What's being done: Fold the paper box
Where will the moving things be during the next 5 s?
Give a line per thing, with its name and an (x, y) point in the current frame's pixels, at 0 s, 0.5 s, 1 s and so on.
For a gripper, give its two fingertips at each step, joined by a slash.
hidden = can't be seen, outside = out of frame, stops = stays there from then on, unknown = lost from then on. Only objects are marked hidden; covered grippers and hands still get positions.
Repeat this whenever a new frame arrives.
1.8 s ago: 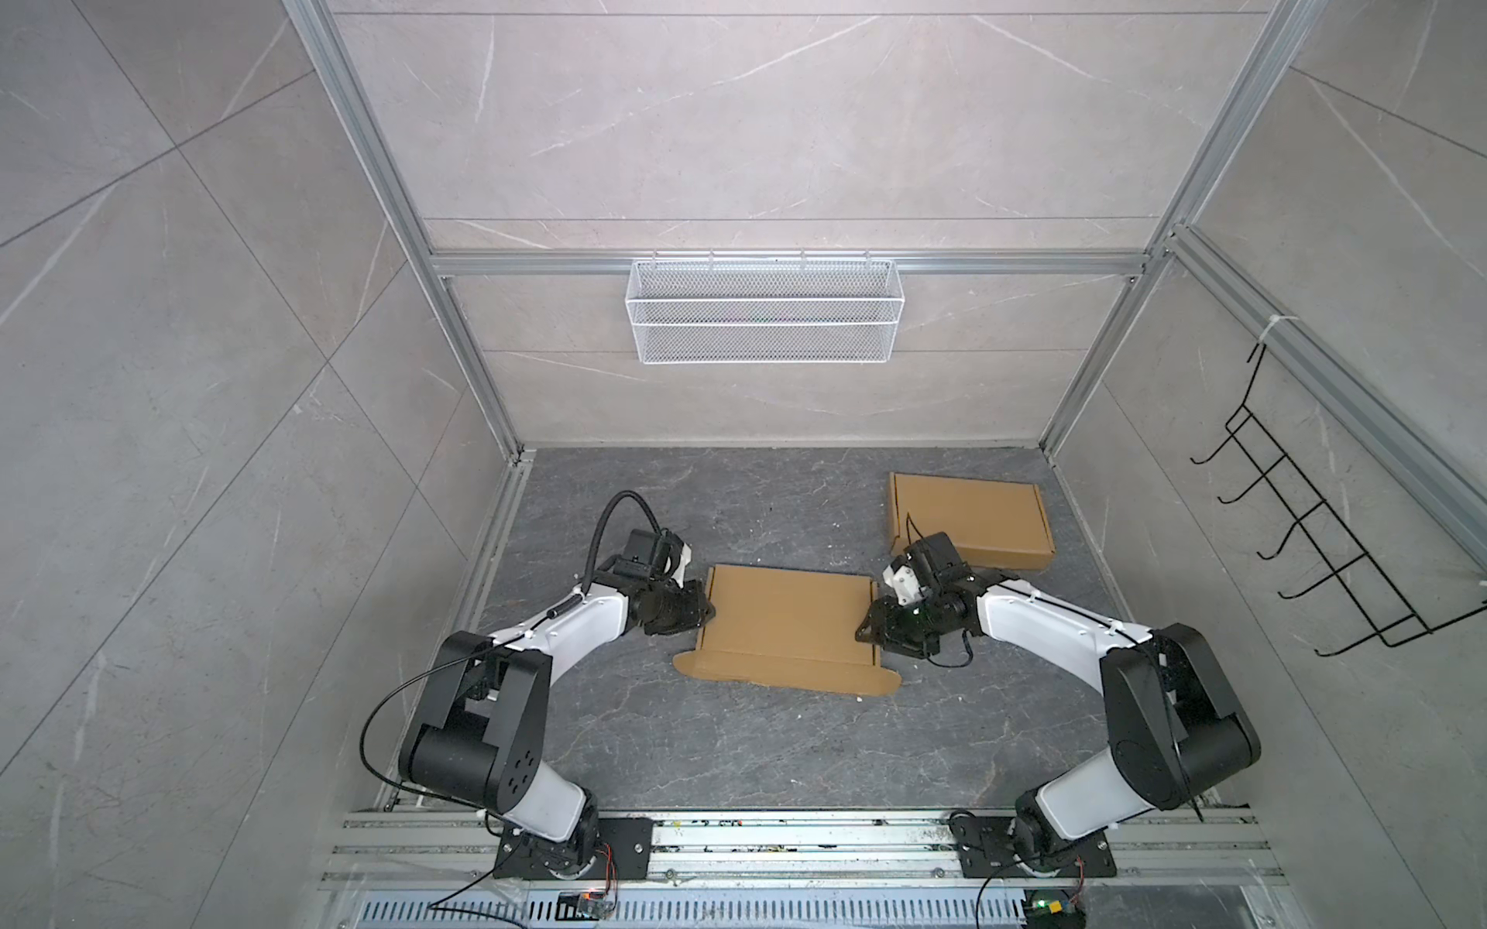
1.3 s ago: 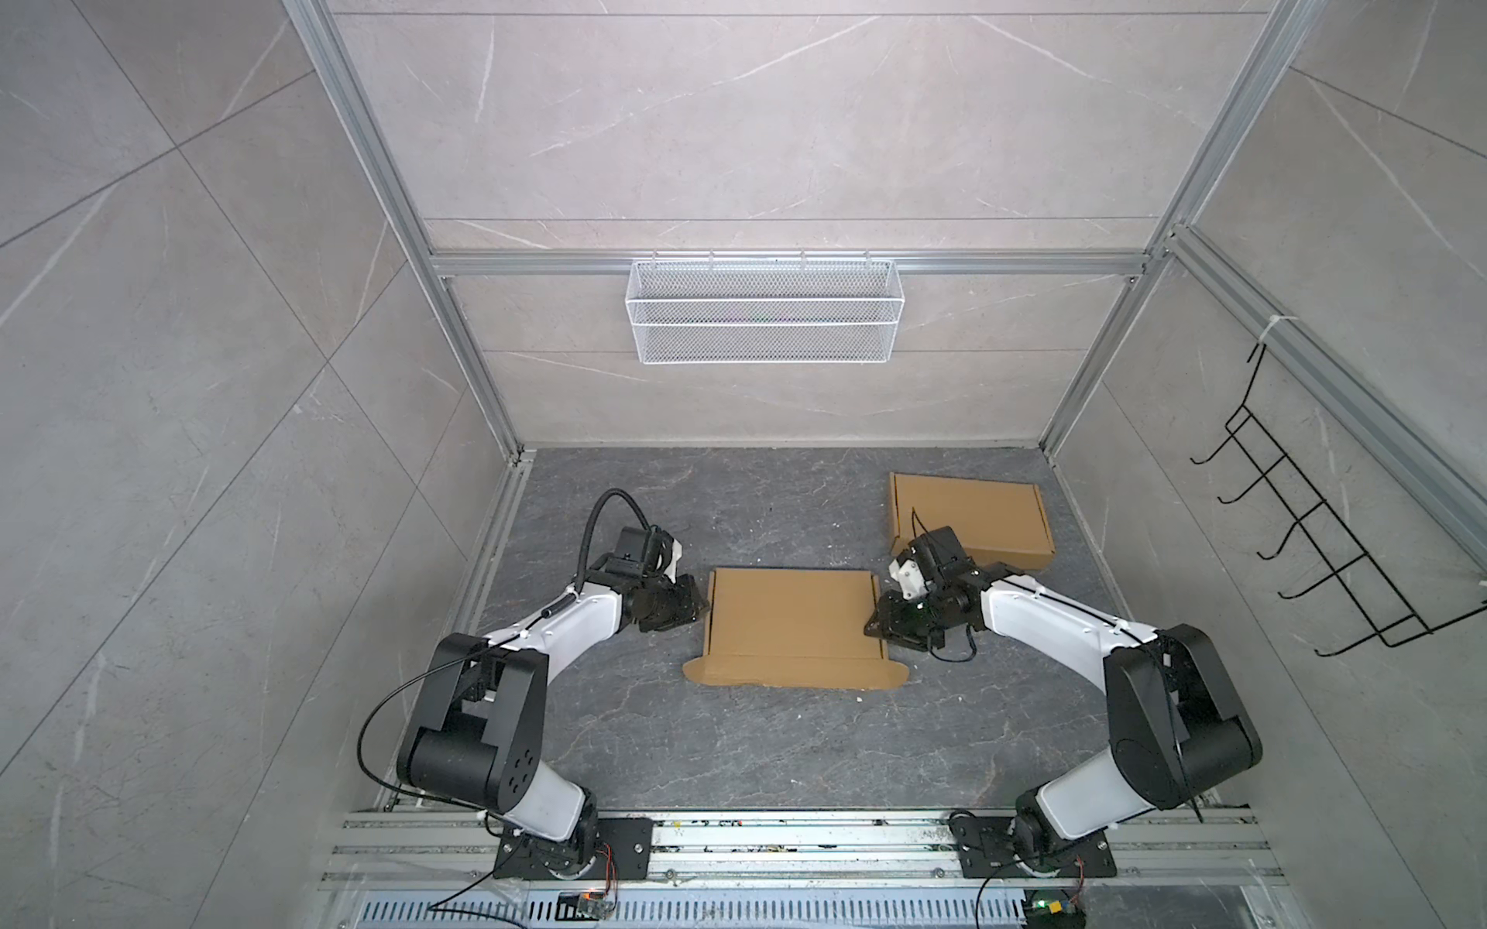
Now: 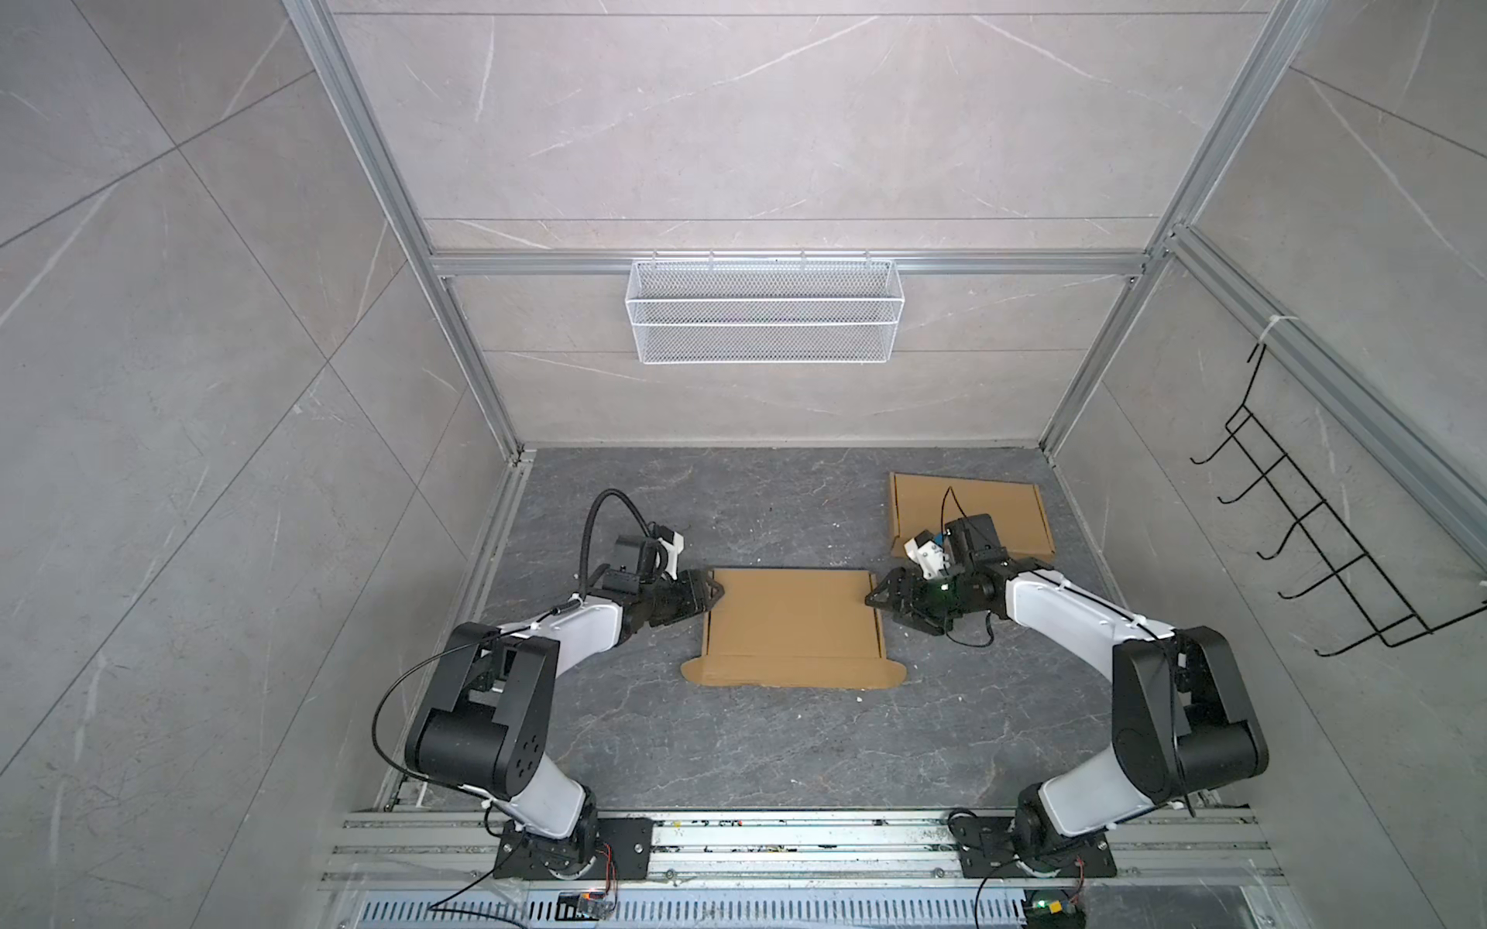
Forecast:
brown cardboard box: (795, 627) (795, 627) (791, 625) (786, 621) (784, 616) (780, 615) (778, 613) (776, 607) stops
robot's left gripper: (702, 597)/(724, 589) (709, 602)/(720, 599) (706, 599)/(713, 597) (700, 598)/(706, 596) (698, 596)/(703, 593) (698, 596)/(703, 593) (686, 598)/(700, 589) (690, 571)/(713, 570) (753, 615)/(774, 658) (757, 603)/(766, 657) (759, 593)/(764, 644)
robot's right gripper: (866, 601)/(893, 617) (865, 605)/(892, 621) (859, 618)/(893, 639) (849, 621)/(883, 642) (840, 622)/(871, 645) (832, 622)/(855, 644) (832, 621)/(848, 641) (831, 615)/(842, 636) stops

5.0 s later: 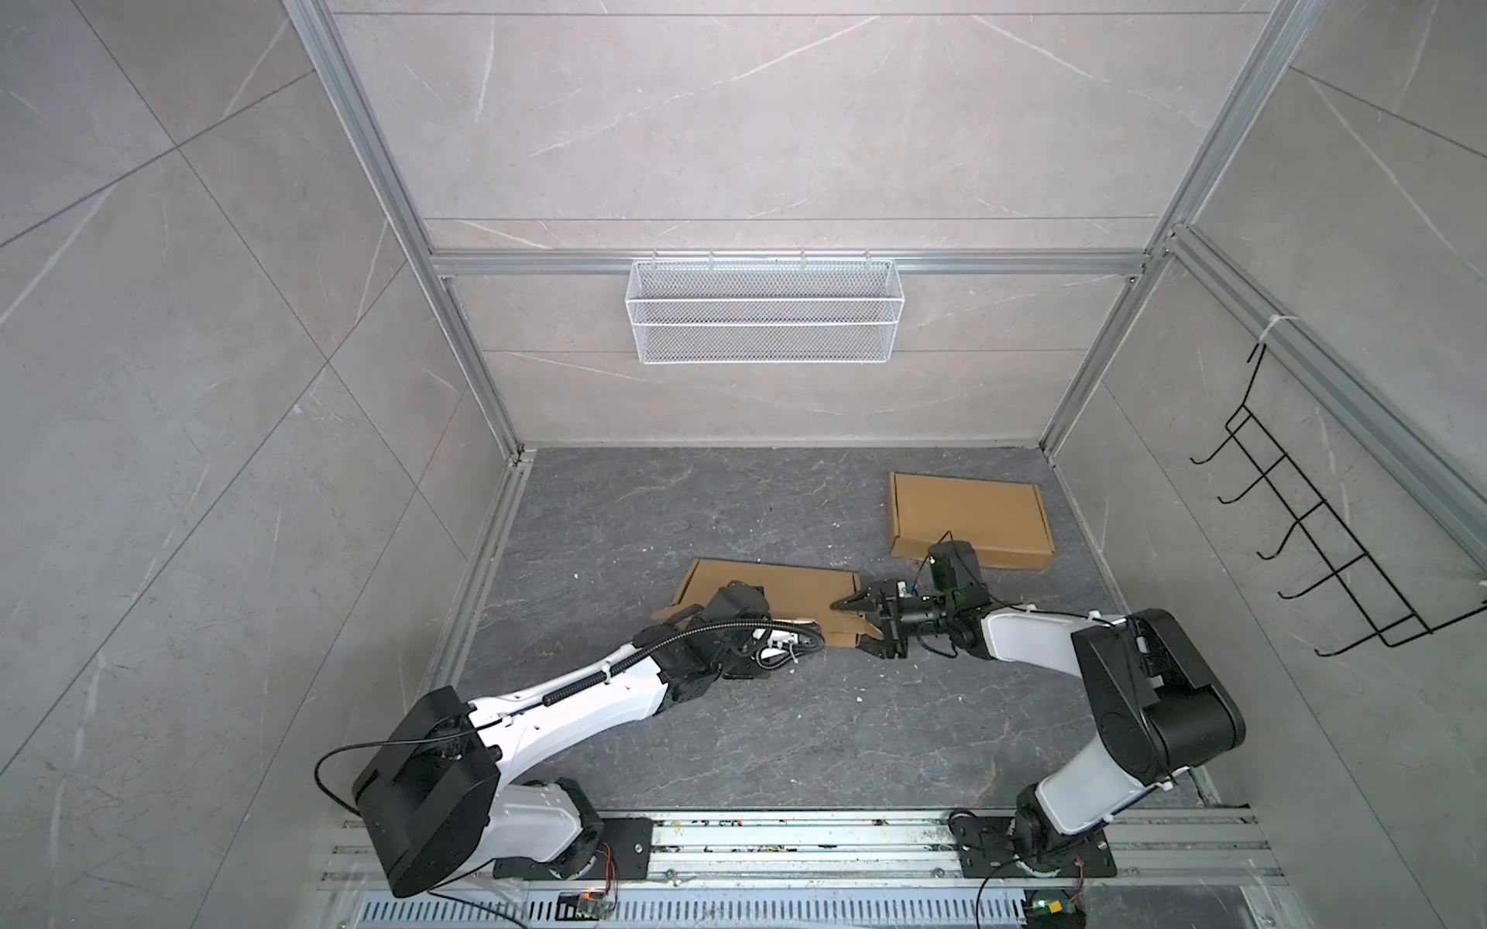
brown cardboard box: (767, 606) (767, 606) (763, 609) (761, 610) (756, 611) (751, 612) (759, 607) (763, 614) (761, 630) stops
robot's left gripper: (759, 593)/(764, 644) (757, 592)/(761, 641) (754, 595)/(758, 640) (754, 593)/(758, 640) (752, 600)/(755, 634) (748, 603)/(750, 631) (748, 595)/(752, 623) (758, 614)/(763, 641) stops
robot's right gripper: (832, 608)/(838, 639) (834, 604)/(840, 636) (830, 611)/(837, 643) (828, 610)/(834, 641) (823, 609)/(831, 649) (829, 604)/(839, 653) (865, 568)/(873, 615) (906, 570)/(917, 599) (872, 615)/(888, 620) (851, 610)/(868, 615) (851, 607)/(869, 609)

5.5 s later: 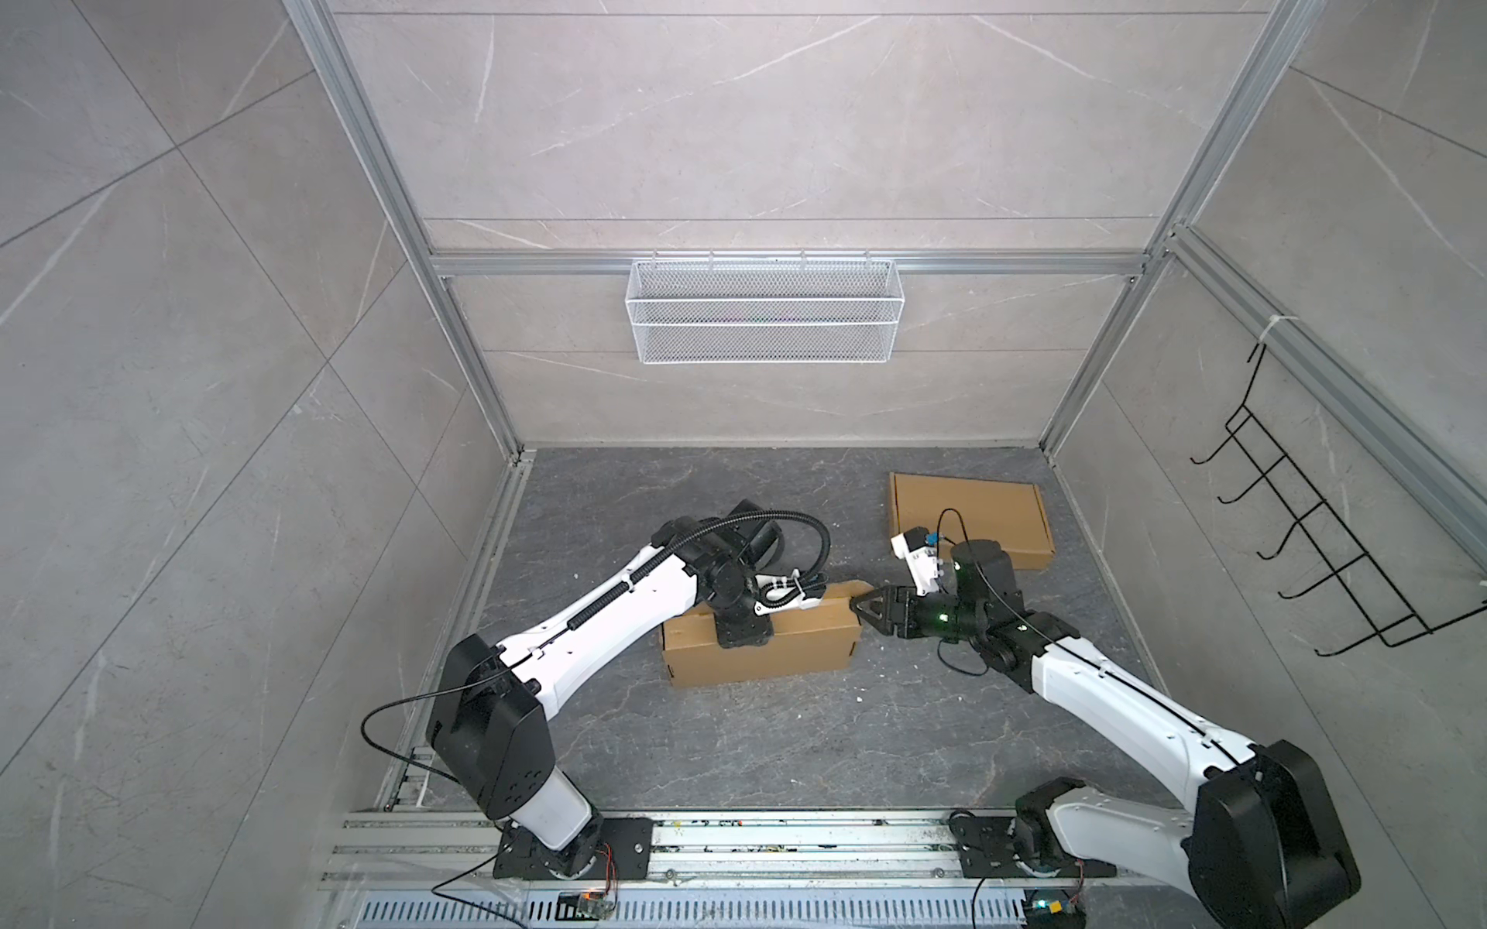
robot's right gripper: (852, 605)/(871, 605) (856, 591)/(880, 589) (854, 608)/(876, 608) (874, 575)/(900, 564) (865, 596)/(886, 580) (865, 595)/(874, 588) (862, 593)/(867, 589) stops

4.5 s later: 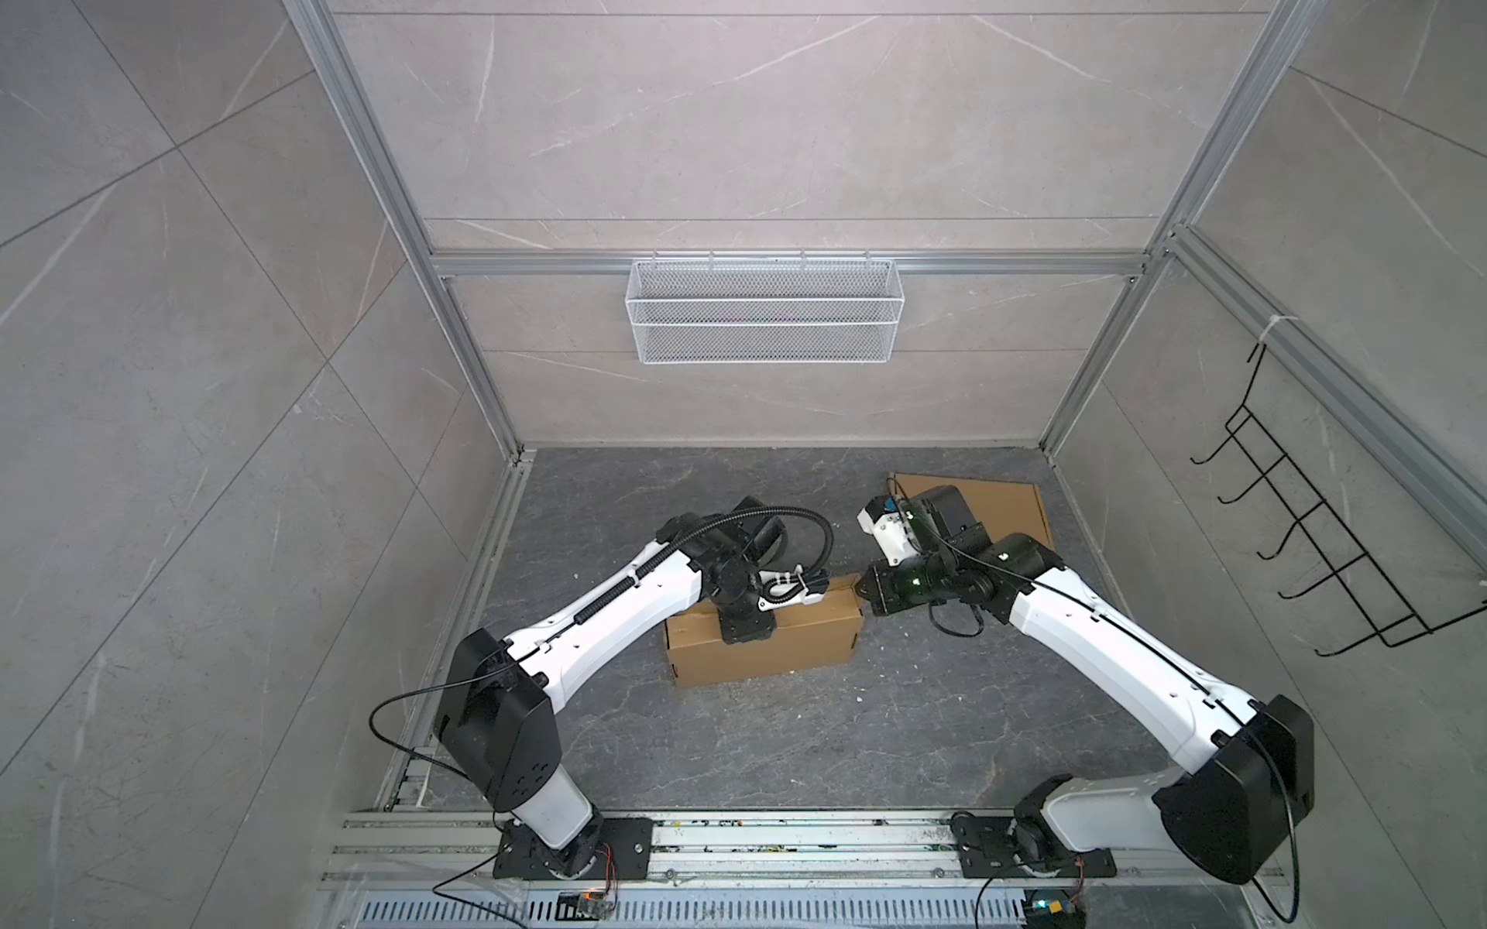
robot's left gripper: (762, 615)/(767, 636) (761, 608)/(768, 637) (759, 598)/(767, 635) (746, 578)/(763, 618) (654, 595)/(687, 609) (650, 616)/(677, 618) (645, 616)/(669, 617) (653, 612)/(669, 612) stops

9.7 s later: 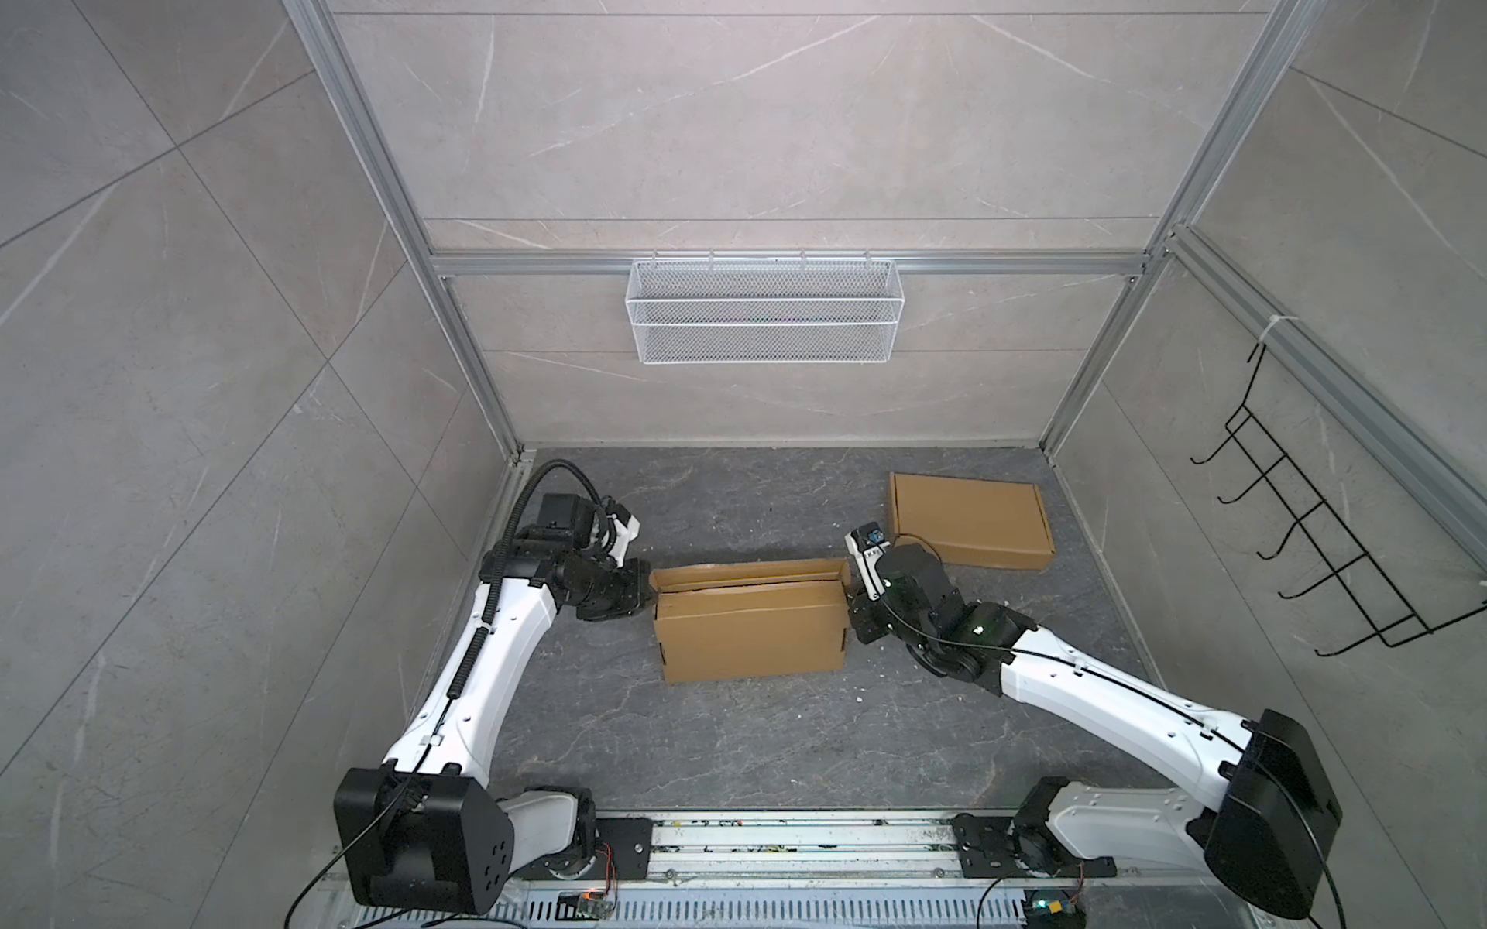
robot's right gripper: (845, 593)/(859, 587) (845, 593)/(858, 588) (845, 593)/(858, 587) (845, 596)/(867, 588) (849, 602)/(877, 592) (845, 589)/(873, 579) (850, 587)/(859, 584) (840, 578)/(873, 560) (789, 592)/(810, 544) (759, 605)/(773, 553) (749, 625)/(759, 574)

